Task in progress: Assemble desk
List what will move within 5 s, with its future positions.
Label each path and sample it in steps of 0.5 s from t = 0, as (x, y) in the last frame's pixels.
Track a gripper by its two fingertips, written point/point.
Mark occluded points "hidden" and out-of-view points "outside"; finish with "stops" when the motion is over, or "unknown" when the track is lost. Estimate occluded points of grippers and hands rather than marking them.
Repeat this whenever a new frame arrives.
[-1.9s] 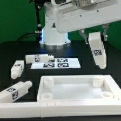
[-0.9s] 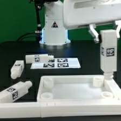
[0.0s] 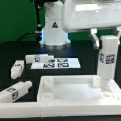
white desk leg: (108, 59) (108, 64) (110, 69) (111, 74) (110, 76) (110, 75) (111, 75) (111, 75) (111, 75) (110, 76) (110, 76)
gripper: (103, 47)/(114, 46) (101, 53)/(112, 52) (104, 58)/(114, 57) (104, 64)/(114, 63) (104, 65)/(114, 63) (102, 62)/outside (102, 64)/outside (107, 63)/(120, 62) (106, 61)/(117, 62) (105, 62)/(113, 64) (107, 62)/(112, 65)

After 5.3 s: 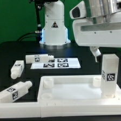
gripper: (102, 62)/outside (97, 64)/outside (100, 65)/outside (104, 64)/(115, 65) (106, 63)/(112, 65) (102, 62)/outside (98, 63)/outside (104, 63)/outside (106, 62)/(118, 64) (112, 61)/(118, 65) (105, 61)/outside

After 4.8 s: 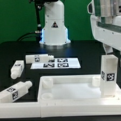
gripper: (110, 60)/outside (104, 61)/outside (98, 65)/outside (104, 64)/(116, 64) (107, 63)/(114, 66) (110, 63)/(112, 66) (104, 64)/(118, 68) (98, 65)/outside (103, 66)/(118, 66) (105, 64)/(115, 66) (111, 64)/(114, 68)

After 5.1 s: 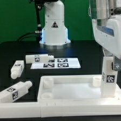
white desk leg: (109, 78) (109, 78) (109, 79) (110, 79) (109, 79) (108, 80) (104, 79) stops
white square tabletop: (76, 90) (76, 90) (76, 90) (76, 90) (76, 90) (74, 87) (73, 88) stops
gripper: (110, 64)/(115, 68) (103, 64)/outside (102, 66)/outside (106, 65)/(117, 67) (111, 65)/(114, 69) (112, 66)/(111, 69) (115, 60)/(114, 66) (114, 48)/(116, 52) (109, 44)/(114, 47) (95, 42)/(109, 43) (70, 46)/(90, 44)

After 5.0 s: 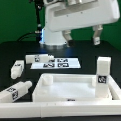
white desk leg: (14, 93) (14, 93) (14, 93) (14, 93) (14, 93) (14, 93) (12, 92) (9, 87) (27, 73) (46, 58) (58, 58)
gripper: (70, 46)/(90, 44) (62, 46)/(84, 44) (42, 55)/(63, 53) (34, 59)/(56, 57) (6, 79)/(27, 78) (3, 82)/(24, 82) (1, 90)/(20, 90) (7, 86)/(16, 86) (26, 58)/(34, 58) (36, 57)/(44, 57) (58, 55)/(65, 55)

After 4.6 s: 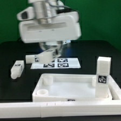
white desk leg: (50, 55) (61, 58) (72, 61) (71, 63) (78, 63) (78, 67) stops
gripper: (45, 55)/(53, 55) (58, 55)/(65, 55) (71, 61)/(78, 61) (69, 62)/(76, 63) (76, 62)/(83, 62) (69, 60)/(85, 60) (68, 57)/(85, 57) (66, 61)/(83, 61) (64, 64)/(80, 66) (66, 66)/(80, 68) (67, 67)/(80, 71)

